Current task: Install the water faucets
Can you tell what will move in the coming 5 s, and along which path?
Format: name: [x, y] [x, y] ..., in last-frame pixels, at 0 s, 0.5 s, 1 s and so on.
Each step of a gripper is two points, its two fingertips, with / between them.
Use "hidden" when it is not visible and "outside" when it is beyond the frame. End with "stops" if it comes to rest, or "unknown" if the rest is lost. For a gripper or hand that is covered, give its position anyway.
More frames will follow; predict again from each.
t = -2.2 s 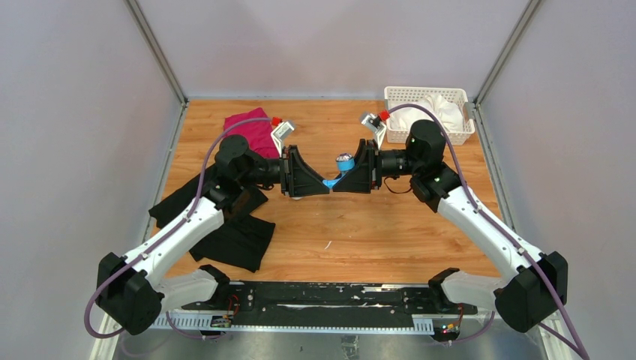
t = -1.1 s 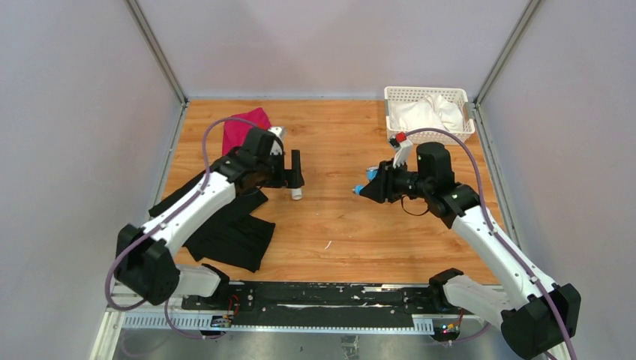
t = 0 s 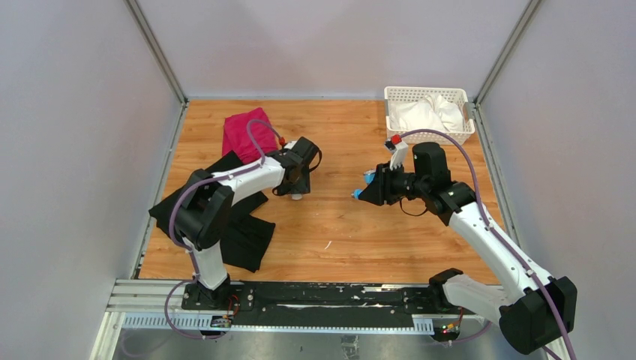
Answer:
blue faucet with chrome knob: [369, 188] [375, 189] [386, 191] [372, 192] [368, 197] [364, 207] [347, 218] [342, 215] [338, 221] [337, 218] [336, 215]
white pipe elbow fitting: [296, 193] [302, 190] [313, 185] [310, 182] [305, 184] [298, 203] [289, 216] stops
robot's left gripper: [287, 192]/[302, 191] [297, 191]/[306, 191] [312, 178]/[318, 183] [307, 177]/[310, 190] [304, 175]/[306, 189] [298, 193]/[298, 207] [289, 208]/[289, 222] stops
robot's right gripper: [359, 196]/[365, 193] [359, 197]/[364, 194] [372, 193]/[376, 185] [360, 200]/[361, 190] [358, 207]/[357, 196] [355, 217]/[352, 204] [335, 227]/[333, 213] [329, 223]/[326, 209] [328, 232]/[324, 217] [323, 229]/[320, 214] [320, 224]/[318, 209]

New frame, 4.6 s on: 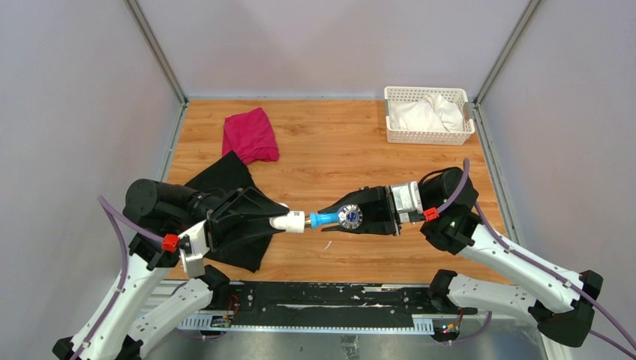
blue faucet with chrome knob: [337, 218] [336, 215] [336, 213] [341, 209] [348, 206] [356, 211] [356, 216] stops
white pipe elbow fitting: [287, 222] [286, 218] [287, 215] [293, 207] [303, 193] [318, 186] [324, 209] stops
robot's left gripper: [289, 212]/[288, 226] [287, 209]/[287, 223] [289, 205]/[289, 219] [293, 199]/[293, 213] [304, 182]/[303, 198] [317, 172]/[319, 180] [326, 209]/[329, 204] stops
robot's right gripper: [322, 228]/[319, 213] [319, 224]/[317, 209] [318, 223]/[317, 208] [321, 219]/[321, 205] [331, 208]/[334, 195] [345, 214]/[348, 202] [345, 218]/[348, 206] [352, 220]/[356, 209] [353, 223]/[357, 212] [349, 221]/[354, 211] [348, 220]/[352, 210]

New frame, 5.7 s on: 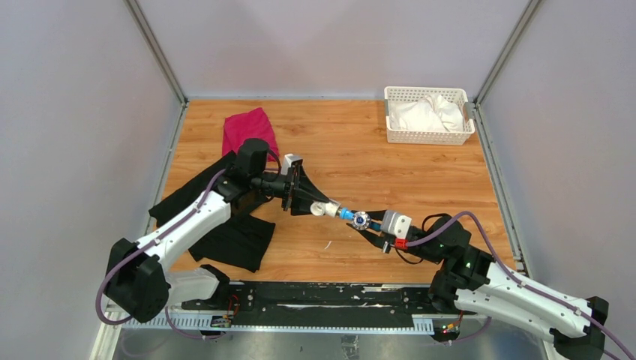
blue faucet with chrome knob: [358, 218] [359, 217] [358, 217] [356, 217] [356, 211] [357, 208] [356, 207] [354, 206] [355, 201] [354, 195] [351, 191]
white pipe elbow fitting: [324, 209] [322, 207] [322, 207] [321, 208] [321, 202] [321, 199] [320, 200] [319, 199] [320, 196] [318, 192] [315, 193]
robot's left gripper: [325, 211]/[328, 201] [324, 209]/[327, 199] [324, 208]/[327, 199] [322, 211]/[325, 202] [324, 204]/[326, 195] [323, 200]/[325, 192] [323, 201]/[325, 193] [323, 201]/[325, 193] [323, 198]/[326, 191] [322, 193]/[324, 186] [319, 193]/[321, 187]
robot's right gripper: [346, 222]/[349, 212] [344, 220]/[348, 210] [343, 221]/[347, 210] [341, 223]/[345, 212] [342, 216]/[346, 206] [341, 213]/[346, 203] [341, 215]/[345, 205] [339, 213]/[344, 204] [339, 209]/[344, 201] [339, 203]/[343, 195] [338, 202]/[340, 193]

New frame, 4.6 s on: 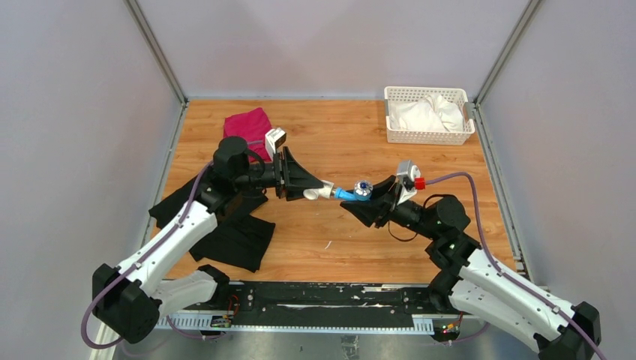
blue faucet with chrome knob: [354, 194] [351, 191] [348, 184] [346, 180] [347, 177] [349, 176] [350, 176] [342, 167] [346, 180] [347, 196] [349, 206]
white pipe elbow fitting: [318, 191] [314, 193] [312, 195] [311, 197] [314, 194] [314, 193] [316, 191] [323, 194] [322, 200] [318, 211] [315, 218]
robot's left gripper: [322, 192]/[324, 185] [319, 193]/[321, 188] [315, 195]/[317, 194] [315, 192]/[316, 191] [317, 190]/[319, 189] [318, 189]/[320, 188] [319, 187]/[321, 185] [321, 195]/[324, 190] [320, 199]/[324, 194] [317, 205]/[320, 201] [317, 220]/[318, 217]
robot's right gripper: [339, 202]/[343, 194] [337, 202]/[339, 193] [333, 196]/[333, 189] [332, 191]/[332, 184] [334, 189]/[334, 183] [335, 188]/[336, 183] [336, 188]/[337, 183] [338, 207]/[338, 207] [345, 212]/[345, 212] [358, 201]/[369, 189] [363, 218]/[366, 193]

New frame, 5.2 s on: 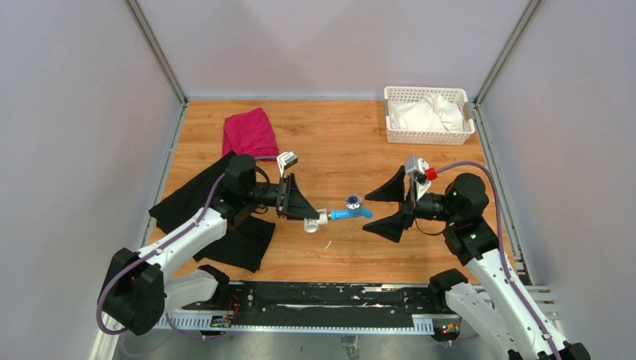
blue faucet with chrome knob: [351, 209] [351, 208] [350, 207] [348, 205] [346, 204] [344, 201] [342, 196] [345, 194] [350, 196] [355, 197] [355, 197]
white pipe elbow fitting: [315, 220] [315, 219] [315, 219] [315, 218] [314, 218] [313, 217] [312, 214] [314, 212] [318, 210] [322, 206] [320, 204]
robot's left gripper: [318, 218]/[319, 215] [318, 217]/[318, 215] [318, 217]/[318, 214] [318, 217]/[318, 214] [318, 216]/[318, 214] [318, 215]/[318, 212] [315, 208]/[316, 207] [315, 193]/[316, 194] [301, 177]/[310, 177] [303, 202]/[310, 191] [307, 207]/[308, 188]
robot's right gripper: [363, 226]/[364, 197] [352, 227]/[353, 199] [344, 224]/[345, 201] [341, 219]/[342, 203] [340, 218]/[340, 209] [339, 216]/[339, 208] [335, 209]/[335, 203] [333, 208]/[334, 204] [338, 206]/[340, 201] [347, 207]/[349, 198] [344, 206]/[345, 197]

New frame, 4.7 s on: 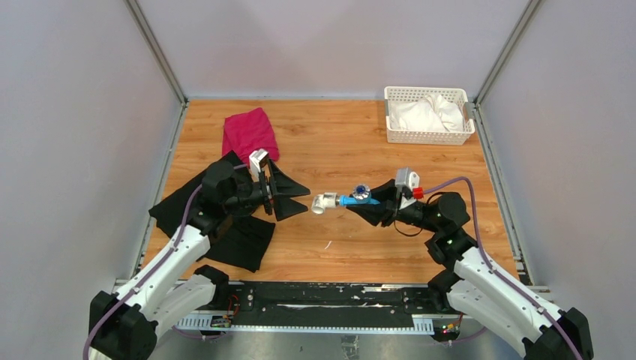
blue faucet with chrome knob: [358, 197] [352, 197] [349, 195] [347, 193] [346, 191] [344, 190] [344, 187] [341, 182] [341, 177] [342, 171] [345, 186]
white pipe elbow fitting: [324, 203] [317, 205] [314, 204] [311, 202] [309, 201] [308, 201] [307, 199] [306, 196] [307, 190] [309, 183] [310, 192]
robot's left gripper: [307, 208]/[309, 190] [310, 212]/[311, 194] [312, 213]/[312, 200] [314, 213]/[313, 202] [314, 210]/[312, 200] [314, 208]/[313, 200] [314, 206]/[312, 199] [313, 202]/[311, 198] [313, 195]/[312, 195] [314, 191]/[314, 193] [315, 202]/[313, 202]
robot's right gripper: [347, 204]/[349, 195] [341, 204]/[343, 195] [337, 203]/[338, 194] [334, 201]/[335, 191] [332, 200]/[333, 190] [332, 200]/[332, 191] [330, 197]/[329, 188] [328, 193]/[326, 184] [318, 193]/[318, 193] [319, 200]/[319, 199] [353, 201]/[360, 189]

